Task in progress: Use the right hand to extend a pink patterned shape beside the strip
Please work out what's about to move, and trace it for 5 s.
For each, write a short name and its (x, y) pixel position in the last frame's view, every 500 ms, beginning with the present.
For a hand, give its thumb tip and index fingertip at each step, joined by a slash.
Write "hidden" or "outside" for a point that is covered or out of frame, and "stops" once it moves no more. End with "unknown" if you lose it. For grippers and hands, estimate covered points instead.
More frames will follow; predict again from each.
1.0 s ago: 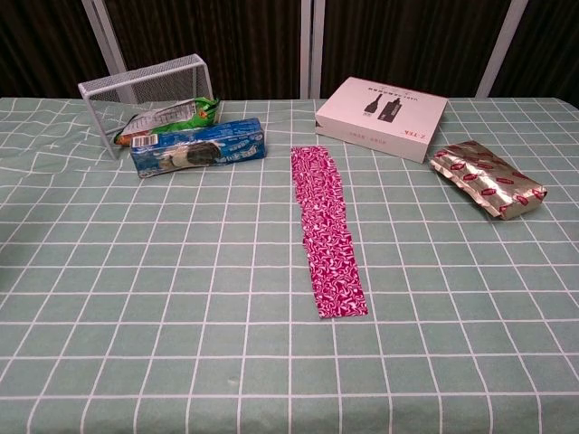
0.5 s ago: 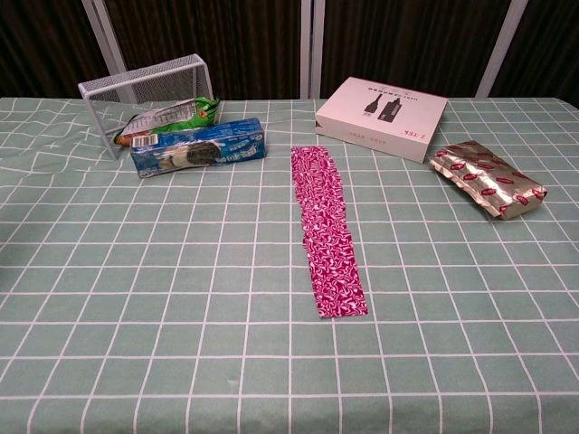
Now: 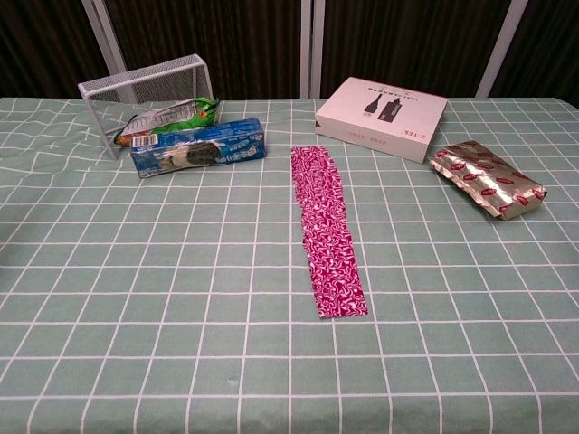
pink patterned playing card: (338, 287) (338, 287) (338, 287) (338, 287) (347, 284) (372, 275) (422, 264) (461, 257) (468, 256) stops
pink patterned playing card: (337, 275) (337, 275) (337, 275) (337, 275) (337, 275) (337, 275) (337, 275) (337, 275) (337, 275) (337, 275) (351, 278)
right robot hand: outside (577, 193)/(536, 146) (494, 270)/(434, 232) (421, 300)/(364, 271) (396, 307)/(343, 281) (426, 302)/(373, 277) (478, 293)/(424, 267) (516, 282)/(461, 257) (457, 284)/(401, 259) (397, 294)/(345, 270) (397, 300)/(346, 278)

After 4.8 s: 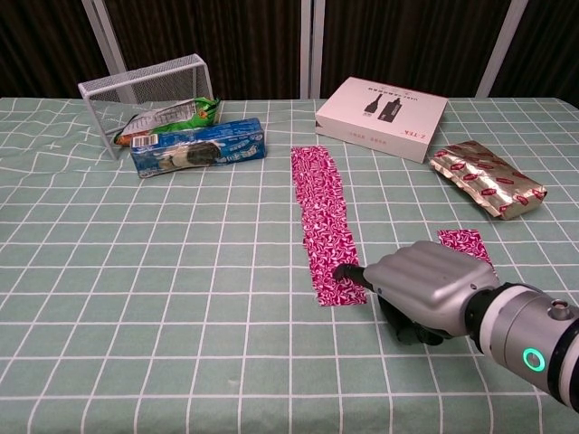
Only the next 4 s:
pink patterned playing card: (337, 276) (371, 282) (412, 290) (438, 295) (471, 297) (492, 298) (496, 298) (509, 297) (561, 308)
right robot hand: (382, 297)/(333, 275) (419, 306)/(366, 282) (463, 317)/(406, 291) (492, 324)/(433, 296) (527, 327)/(465, 298) (571, 332)/(512, 302) (558, 319)/(497, 287) (558, 319)/(496, 287) (575, 330)/(545, 299)

